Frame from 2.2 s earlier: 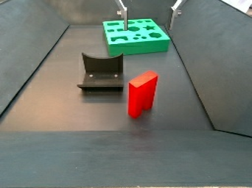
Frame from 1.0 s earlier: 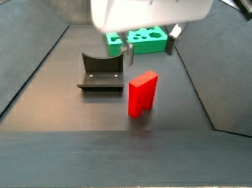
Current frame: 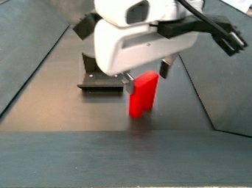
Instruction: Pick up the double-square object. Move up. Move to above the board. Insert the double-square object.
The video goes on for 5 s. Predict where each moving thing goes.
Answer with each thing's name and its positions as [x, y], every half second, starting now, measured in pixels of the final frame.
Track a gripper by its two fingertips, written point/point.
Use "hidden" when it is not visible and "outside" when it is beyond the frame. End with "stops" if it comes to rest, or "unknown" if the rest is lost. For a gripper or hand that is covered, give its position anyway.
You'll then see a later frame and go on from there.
red double-square block: [143, 94] [144, 94] [145, 93] [146, 93] [146, 93] [148, 78] [152, 52] [157, 19] [158, 2] hidden hidden
gripper: [131, 90]/[160, 77] [135, 97]/[159, 80] [139, 92]/[153, 81] [141, 90]/[152, 82] [142, 91]/[153, 83] [145, 74]/[156, 66] [148, 46]/[160, 40] [156, 2]/outside outside outside outside

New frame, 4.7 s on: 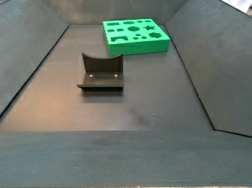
red double-square block: hidden hidden hidden hidden hidden hidden [119, 0] [116, 1] [116, 4] [116, 12] [117, 16]
gripper: outside outside outside outside outside outside outside outside outside [111, 4]/[121, 5] [112, 9]/[121, 9]

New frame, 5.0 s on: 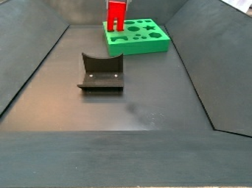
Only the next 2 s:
red double-square block: [117, 16] [118, 22] [117, 22] [117, 23] [116, 29]
gripper: [112, 9]/[121, 9] [114, 16]/[123, 16] [113, 15]/[122, 16] [113, 16]/[122, 16] [111, 22]/[120, 22]

